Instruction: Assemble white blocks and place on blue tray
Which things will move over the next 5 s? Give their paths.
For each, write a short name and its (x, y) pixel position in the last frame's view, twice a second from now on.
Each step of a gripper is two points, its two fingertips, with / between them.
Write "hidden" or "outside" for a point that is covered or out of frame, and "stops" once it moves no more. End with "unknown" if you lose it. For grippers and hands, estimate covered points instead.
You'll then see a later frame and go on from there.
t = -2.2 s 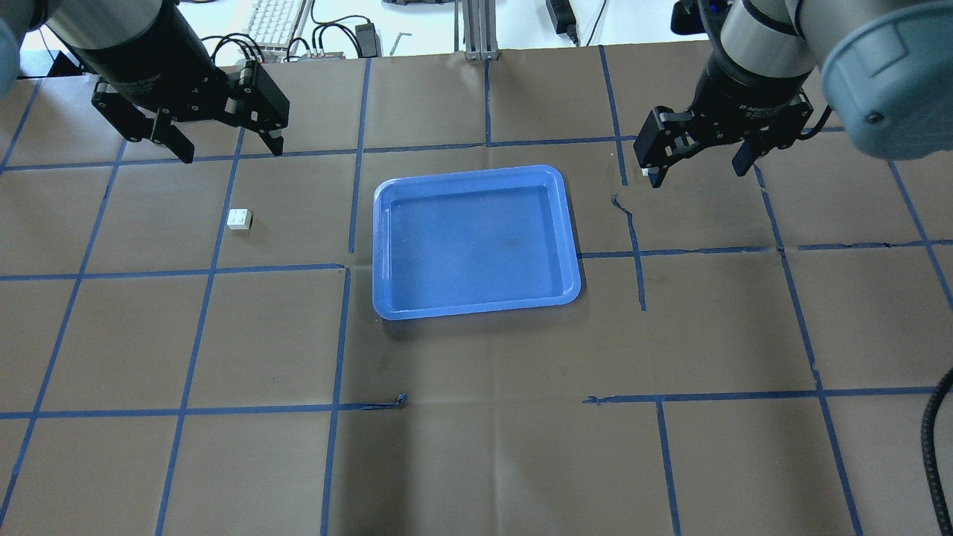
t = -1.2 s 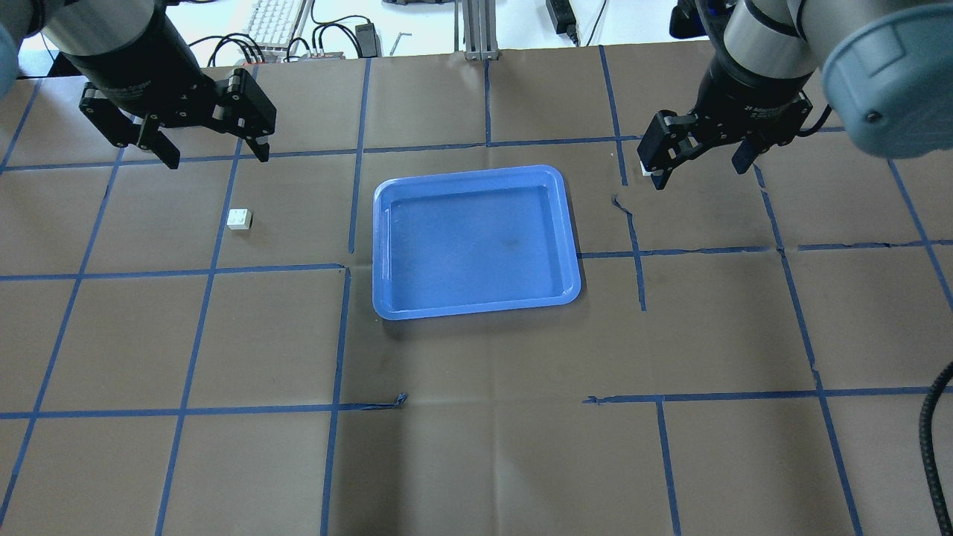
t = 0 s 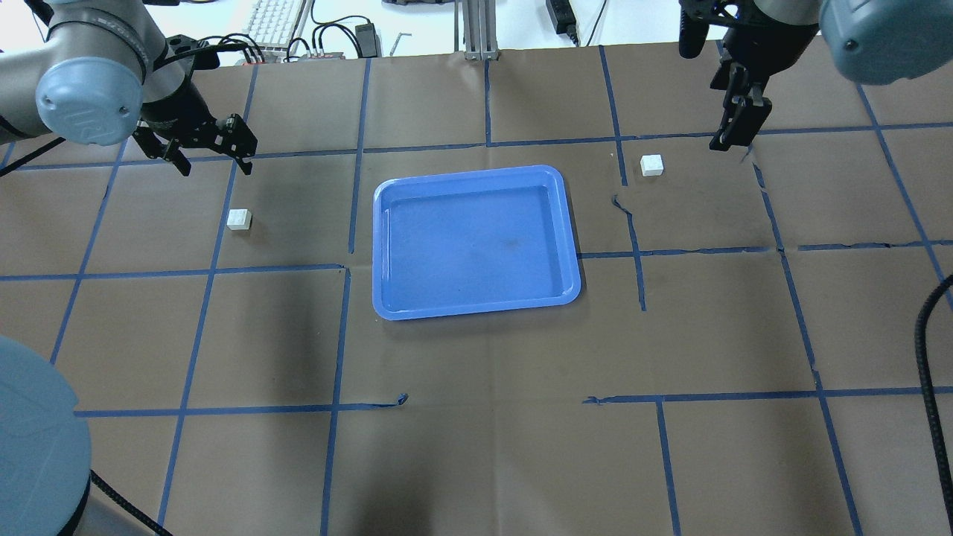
white block: (238, 219) (238, 219) (238, 219) (238, 219) (244, 213) (267, 192) hidden hidden hidden hidden hidden
white block: (651, 165) (651, 165) (651, 165) (651, 165) (651, 165) (651, 165) (651, 165) (651, 165) (651, 166) (655, 155) (669, 122)
robot's left gripper: (190, 169)/(247, 168) (202, 192)/(253, 193) (214, 212)/(261, 215) (225, 217)/(259, 221) (231, 214)/(249, 217) (281, 186)/(298, 194) (383, 192)/(394, 207) (453, 222)/(459, 240) (467, 239)/(471, 256) (466, 246)/(469, 263) (464, 248)/(468, 269)
robot's right gripper: (717, 145)/(718, 89) (715, 94)/(701, 43) (706, 81)/(690, 35) (696, 110)/(684, 69) (673, 153)/(662, 114) (664, 174)/(649, 135) (665, 180)/(652, 143) (665, 182)/(653, 149) (660, 175)/(654, 158) (665, 160)/(659, 145) (680, 130)/(675, 113)

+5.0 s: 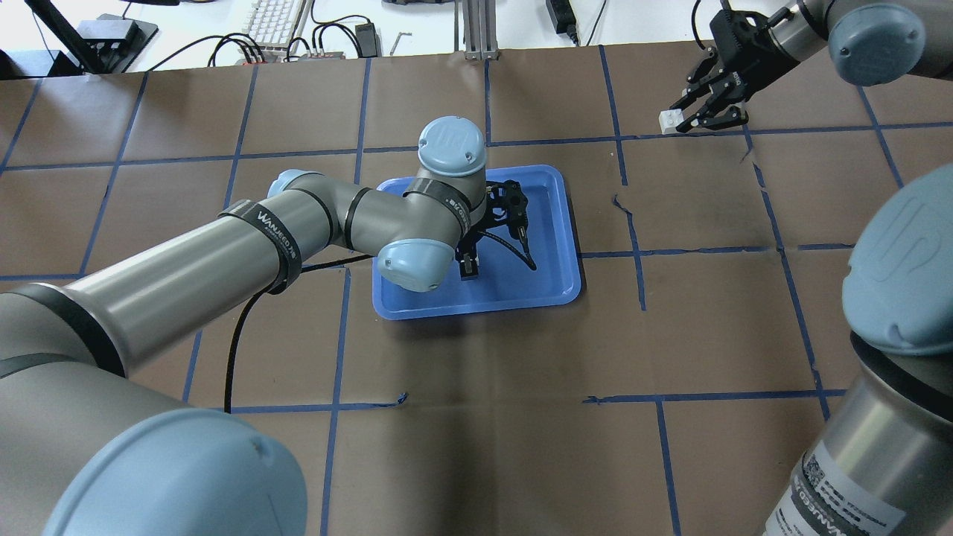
white block: (670, 121) (648, 148) (625, 175) (576, 194) (520, 209) (506, 225) (496, 237) (491, 245) (488, 250) stops
robot's left gripper: (464, 249)/(468, 269) (453, 220)/(461, 268) (400, 200)/(414, 254) (326, 206)/(350, 260) (246, 180)/(302, 214) (224, 166)/(298, 166) (226, 179)/(302, 174) stops
robot's right gripper: (679, 130)/(674, 113) (677, 146)/(671, 128) (644, 187)/(640, 169) (580, 205)/(578, 187) (519, 219)/(519, 200) (509, 235)/(510, 217) (501, 246)/(501, 228) (495, 257)/(495, 239) stops

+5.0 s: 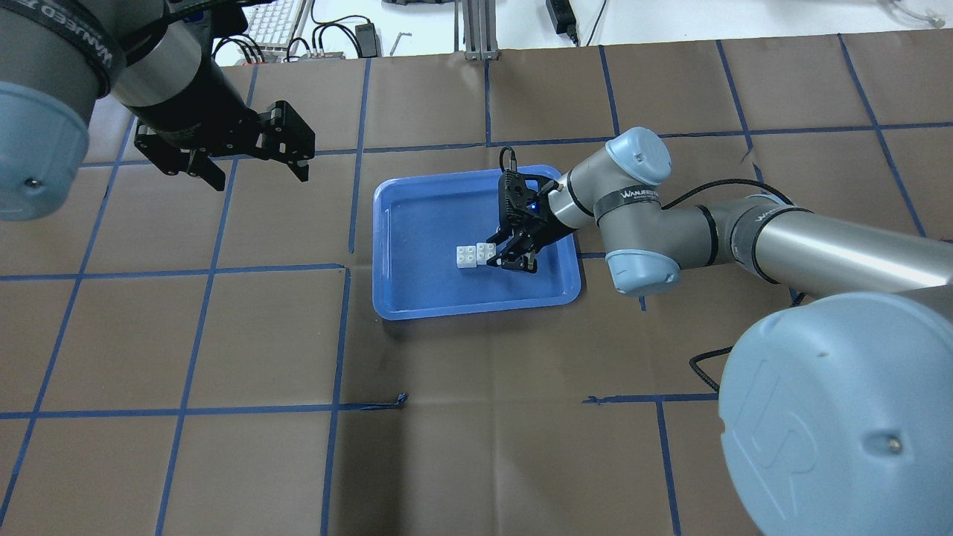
robot's right gripper: (492, 262)/(491, 245) (492, 262)/(492, 245) (492, 263)/(492, 246) (492, 266)/(492, 248) (488, 268)/(488, 250) (485, 272)/(485, 233) (489, 228)/(496, 182) (528, 182)/(547, 137) (582, 156)/(621, 122) (641, 151)/(706, 134) (660, 158)/(739, 154)

